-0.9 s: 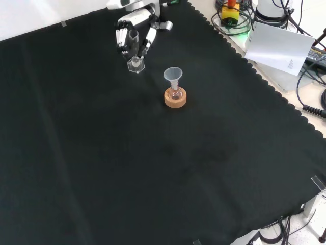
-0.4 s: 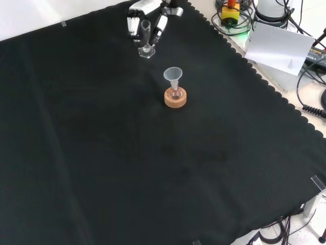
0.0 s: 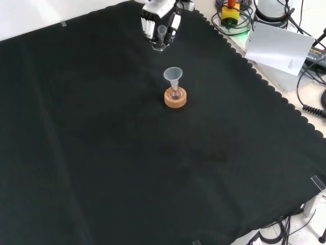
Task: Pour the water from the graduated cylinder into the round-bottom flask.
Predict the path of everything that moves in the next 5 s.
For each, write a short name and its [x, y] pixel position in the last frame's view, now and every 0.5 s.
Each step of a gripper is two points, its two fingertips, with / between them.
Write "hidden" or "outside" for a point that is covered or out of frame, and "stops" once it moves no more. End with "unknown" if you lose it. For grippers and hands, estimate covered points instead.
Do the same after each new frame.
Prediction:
clear graduated cylinder: [160, 38] [168, 41] [169, 44] [170, 47] [170, 48] [170, 49] [169, 49] [168, 48] stops
white and black gripper: [154, 43]/[166, 43] [162, 51]/[174, 50] [164, 54]/[176, 52] [166, 58]/[178, 54] [166, 60]/[178, 54] [166, 60]/[177, 54] [165, 61]/[177, 54] [164, 60]/[176, 52] stops

